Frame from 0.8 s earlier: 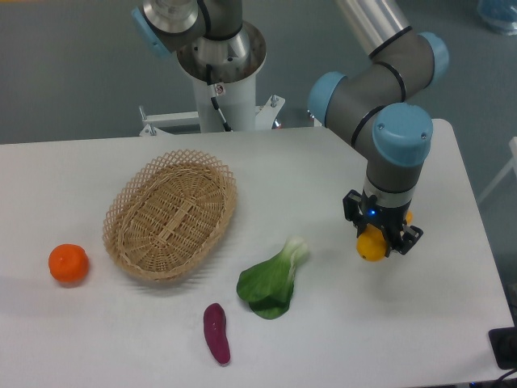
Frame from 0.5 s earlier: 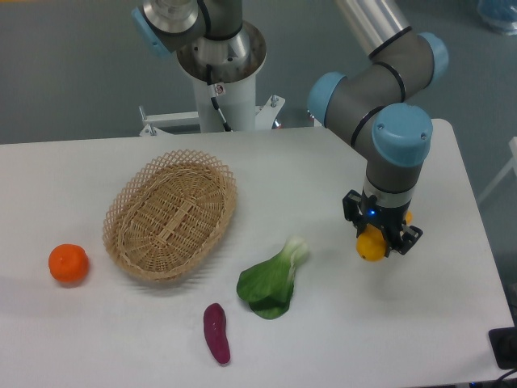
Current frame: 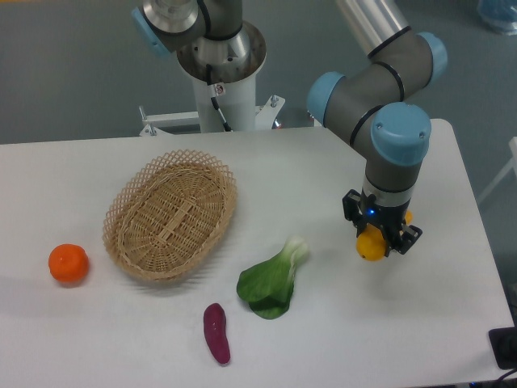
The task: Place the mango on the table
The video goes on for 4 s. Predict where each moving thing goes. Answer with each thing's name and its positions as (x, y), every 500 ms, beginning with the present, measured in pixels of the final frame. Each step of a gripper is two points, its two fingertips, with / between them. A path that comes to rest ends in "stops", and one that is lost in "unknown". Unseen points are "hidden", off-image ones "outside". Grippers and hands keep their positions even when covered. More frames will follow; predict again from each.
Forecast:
yellow mango: (382, 237) (370, 225) (358, 213) (348, 205) (345, 210) (341, 214) stops
gripper: (383, 250)/(367, 240) (374, 241)/(358, 231) (358, 228)/(344, 218) (344, 215)/(332, 203) (344, 213)/(331, 200) (354, 220)/(325, 193) (378, 229)/(346, 201) (397, 241)/(362, 214) (400, 246)/(362, 217)

